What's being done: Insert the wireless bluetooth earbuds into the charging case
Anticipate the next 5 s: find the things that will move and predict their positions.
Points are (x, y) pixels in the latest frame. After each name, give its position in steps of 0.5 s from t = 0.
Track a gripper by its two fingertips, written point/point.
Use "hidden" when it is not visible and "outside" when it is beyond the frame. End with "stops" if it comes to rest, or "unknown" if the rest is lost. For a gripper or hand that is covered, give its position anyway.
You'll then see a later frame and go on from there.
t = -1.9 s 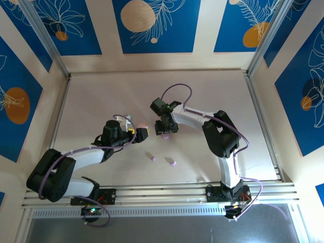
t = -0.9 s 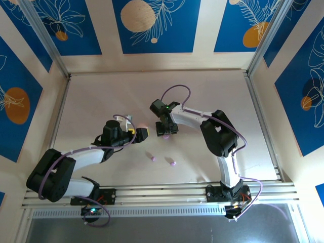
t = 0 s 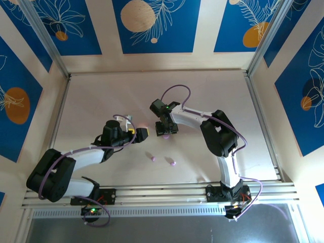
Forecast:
purple charging case: (166, 135) (165, 134) (163, 132) (160, 129) stops
robot's left gripper: (136, 131)/(148, 131) (136, 131)/(148, 131) (143, 133)/(149, 132) (148, 132)/(154, 131) (149, 132)/(154, 130) (148, 131)/(153, 129) (148, 131)/(153, 130) (146, 134)/(152, 132) (147, 130)/(153, 129) stops
robot's right gripper: (161, 134)/(170, 133) (162, 133)/(168, 132) (162, 127)/(168, 128) (158, 126)/(163, 127) (155, 125)/(160, 127) (155, 126)/(159, 128) (156, 124)/(160, 127) (156, 124)/(160, 126) (158, 127)/(162, 129) (157, 125)/(161, 127) (156, 124)/(160, 126)

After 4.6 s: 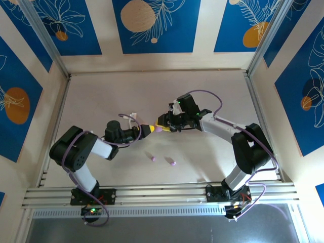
purple charging case: (158, 129) (159, 129) (159, 129) (160, 130) (161, 132) (161, 134) (159, 138) (157, 139) (158, 139) (159, 138) (161, 137)
robot's left gripper: (149, 129)/(153, 127) (149, 129)/(154, 128) (149, 131)/(154, 129) (147, 134)/(153, 132) (146, 134)/(153, 131) (148, 132)/(151, 131) (151, 132)/(153, 132) (152, 134)/(154, 134) (155, 135)/(156, 135) (156, 135)/(157, 135) (158, 136)/(160, 135)
robot's right gripper: (157, 124)/(161, 127) (156, 124)/(160, 127) (157, 124)/(160, 127) (158, 124)/(162, 126) (159, 125)/(163, 128) (161, 130)/(164, 132) (158, 132)/(161, 135) (157, 134)/(160, 137) (156, 132)/(159, 136) (155, 130)/(162, 137) (158, 128)/(167, 136)

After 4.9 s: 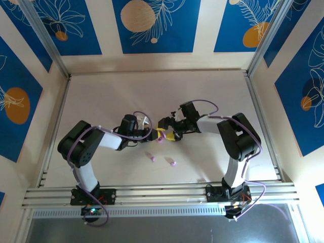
robot's left gripper: (158, 136)/(160, 135) (157, 136)/(160, 135) (148, 133)/(152, 132) (147, 133)/(151, 132) (147, 133)/(152, 132) (142, 131)/(152, 131) (139, 129)/(149, 129) stops
robot's right gripper: (157, 129)/(165, 136) (162, 131)/(172, 137) (162, 140)/(173, 141) (167, 140)/(179, 139) (169, 138)/(181, 137) (169, 148)/(181, 146) (172, 164)/(183, 158) (171, 165)/(182, 157) (175, 160)/(185, 153) (176, 159)/(185, 154) (174, 159)/(181, 155)

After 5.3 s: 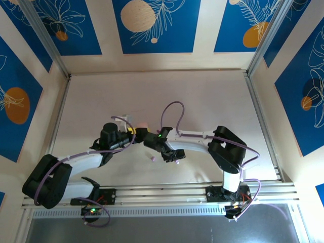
robot's right gripper: (174, 157)/(181, 155) (173, 157)/(180, 156) (174, 159)/(180, 157) (175, 160)/(180, 159) (175, 160)/(179, 159) (175, 160)/(179, 159) (176, 159)/(178, 159) (170, 147)/(172, 146) (164, 140)/(166, 140) (162, 136)/(164, 136) (161, 137)/(164, 137)

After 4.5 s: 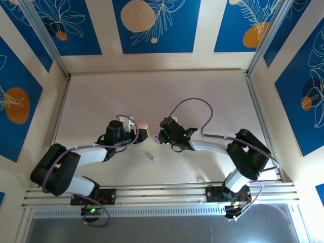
robot's left gripper: (142, 132)/(148, 132) (142, 132)/(148, 132) (142, 132)/(148, 132) (142, 132)/(148, 132) (142, 132)/(148, 132) (142, 132)/(148, 132) (140, 131)/(147, 131) (128, 127)/(140, 128) (129, 133)/(141, 131) (129, 131)/(140, 128) (129, 131)/(140, 128)
robot's right gripper: (162, 136)/(164, 136) (161, 137)/(164, 137) (161, 137)/(163, 137) (160, 137)/(162, 137) (160, 138)/(163, 138) (161, 138)/(165, 138) (160, 137)/(164, 137) (164, 150)/(170, 149) (158, 159)/(165, 158) (153, 161)/(157, 159) (150, 161)/(156, 160)

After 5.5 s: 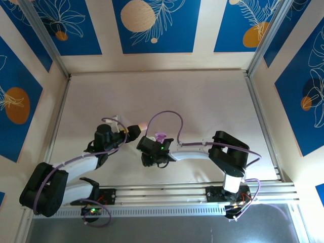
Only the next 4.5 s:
robot's left gripper: (128, 129)/(140, 127) (118, 127)/(130, 125) (110, 129)/(123, 125) (107, 131)/(120, 125) (107, 132)/(120, 126) (107, 132)/(120, 126) (107, 132)/(119, 126) (107, 132)/(119, 127) (107, 132)/(120, 126) (115, 133)/(125, 128)
robot's right gripper: (146, 160)/(152, 159) (143, 156)/(149, 155) (144, 153)/(149, 150) (147, 156)/(151, 152) (148, 156)/(152, 151) (149, 154)/(153, 149) (148, 154)/(152, 150) (149, 155)/(152, 151) (150, 154)/(152, 152) (152, 144)/(154, 143)

